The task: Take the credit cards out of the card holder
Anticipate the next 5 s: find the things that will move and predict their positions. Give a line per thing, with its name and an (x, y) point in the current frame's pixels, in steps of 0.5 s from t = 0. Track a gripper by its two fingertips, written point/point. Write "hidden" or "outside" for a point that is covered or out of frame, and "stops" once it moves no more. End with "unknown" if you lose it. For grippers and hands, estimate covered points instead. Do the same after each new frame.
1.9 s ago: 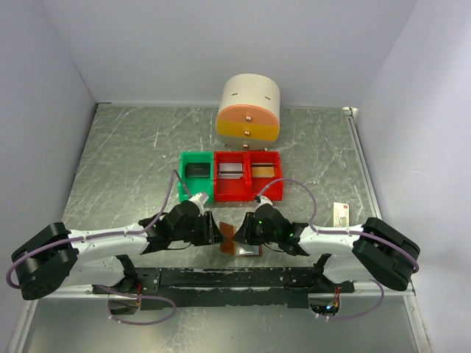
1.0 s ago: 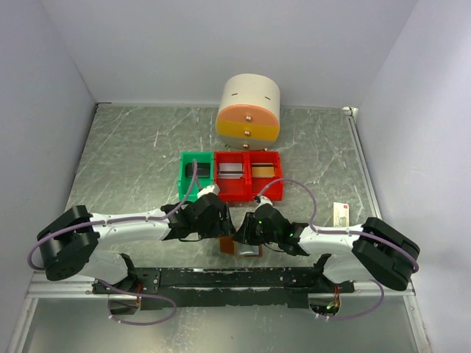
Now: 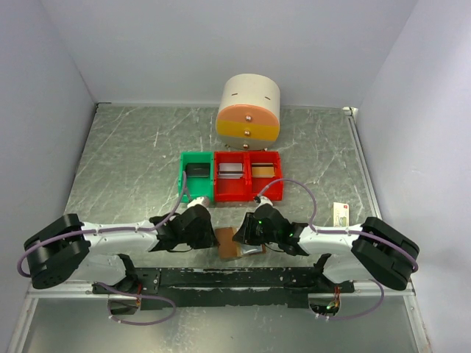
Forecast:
robot's right gripper: (233, 238)/(237, 238) (235, 223)/(244, 223) (247, 236)/(258, 237) (249, 234)/(261, 236) (245, 236)/(257, 238) (232, 236)/(243, 237) (220, 236)/(230, 238) (228, 236)/(237, 239) (231, 229)/(241, 232) (251, 233)/(262, 236) (249, 236)/(259, 238)

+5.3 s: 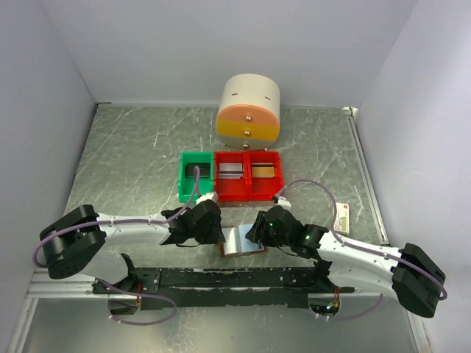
brown card holder: (243, 241) (243, 241) (241, 241) (236, 240) (234, 240) (234, 239) (233, 239) stops
robot's left gripper: (219, 240)/(224, 240) (219, 240)/(224, 240) (219, 240)/(223, 240) (209, 238)/(213, 237) (200, 237)/(208, 236) (220, 235)/(225, 235) (217, 237)/(222, 237) (215, 238)/(220, 238) stops
robot's right gripper: (246, 236)/(256, 238) (240, 235)/(249, 237) (223, 236)/(231, 237) (226, 238)/(232, 240) (224, 238)/(227, 238) (226, 237)/(230, 238) (229, 232)/(235, 233) (242, 236)/(251, 238) (240, 237)/(249, 239) (233, 238)/(241, 239) (223, 237)/(230, 238)

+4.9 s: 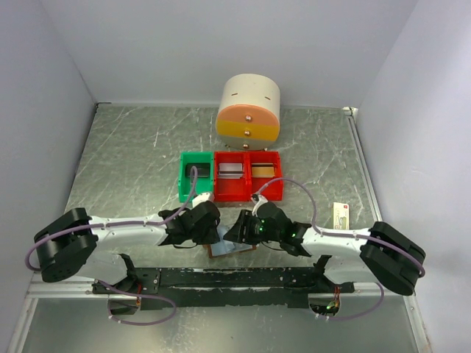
robot's left gripper: (214, 239)/(219, 239) (201, 233)/(211, 231) (194, 233)/(210, 230) (199, 234)/(212, 231) (202, 234)/(211, 232) (203, 235)/(210, 234) stops
robot's right gripper: (224, 237)/(232, 238) (216, 241)/(224, 242) (208, 240)/(216, 240) (207, 244)/(215, 244) (229, 230)/(241, 231) (234, 238)/(245, 239) (232, 239)/(241, 240) (231, 238)/(240, 239) (229, 236)/(238, 237) (226, 235)/(234, 235) (217, 236)/(225, 236)

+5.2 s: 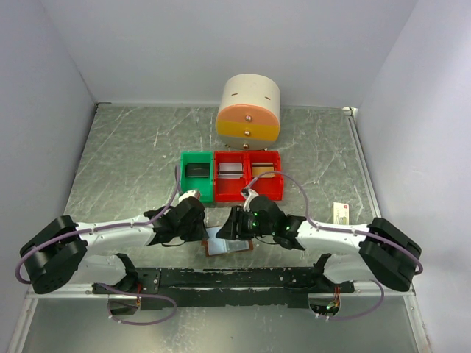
robot's left gripper: (203, 236)/(208, 236) (203, 236)/(208, 236) (202, 237)/(207, 236) (203, 237)/(207, 237) (199, 236)/(206, 235) (192, 229)/(205, 226) (211, 215)/(230, 213) (222, 215)/(237, 213) (224, 228)/(235, 227) (225, 234)/(235, 232) (226, 238)/(233, 237)
robot's right gripper: (217, 235)/(225, 235) (233, 235)/(244, 236) (231, 239)/(241, 240) (221, 234)/(230, 234) (205, 239)/(212, 239) (208, 230)/(217, 229) (237, 190)/(258, 192) (251, 190)/(268, 196) (240, 212)/(245, 213) (242, 229)/(244, 229) (243, 239)/(245, 239)

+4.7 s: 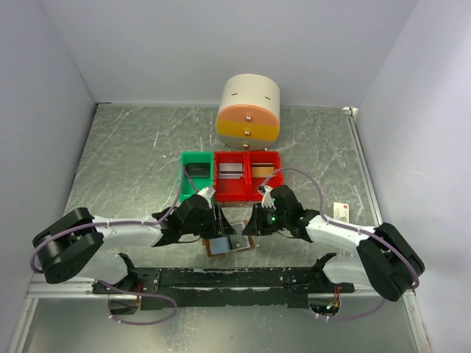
black credit card: (237, 237) (236, 238) (234, 238) (234, 238) (233, 238) (231, 239) (229, 240) (228, 241) (228, 241) (226, 241) (222, 242)
robot's left gripper: (226, 234)/(235, 232) (226, 238)/(232, 237) (220, 239)/(228, 236) (225, 239)/(230, 236) (226, 238)/(226, 238) (222, 240)/(222, 240) (221, 241)/(221, 241) (220, 241)/(221, 240) (222, 242)/(226, 239) (220, 241)/(221, 241) (216, 242)/(218, 241)
robot's right gripper: (243, 233)/(245, 233) (242, 239)/(244, 239) (242, 239)/(244, 239) (242, 239)/(243, 239) (242, 239)/(244, 239) (243, 238)/(245, 237) (237, 228)/(240, 228) (232, 236)/(235, 235) (231, 236)/(234, 235) (231, 236)/(234, 235) (231, 231)/(234, 231)

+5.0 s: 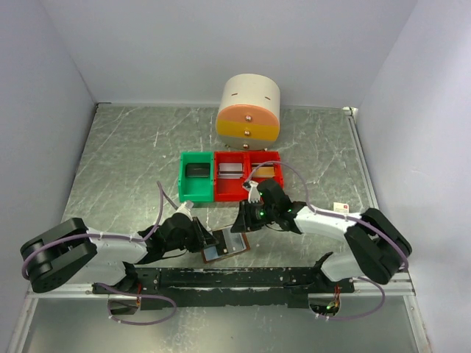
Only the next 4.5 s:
black credit card: (222, 242) (222, 242) (224, 242) (224, 242) (225, 242) (216, 235) (211, 233) (206, 218) (201, 201) (203, 198)
robot's left gripper: (216, 242)/(218, 241) (216, 242)/(220, 240) (220, 243)/(224, 241) (221, 244)/(223, 243) (222, 243)/(222, 243) (214, 236)/(214, 236) (208, 234)/(208, 234) (204, 220)/(204, 220) (196, 201)/(196, 201) (198, 205)/(198, 205)
robot's right gripper: (231, 231)/(234, 230) (230, 238)/(233, 237) (230, 238)/(233, 237) (229, 239)/(232, 238) (229, 239)/(232, 238) (232, 229)/(235, 228) (234, 215)/(238, 214) (237, 205)/(249, 203) (246, 200)/(260, 195) (233, 209)/(244, 199)

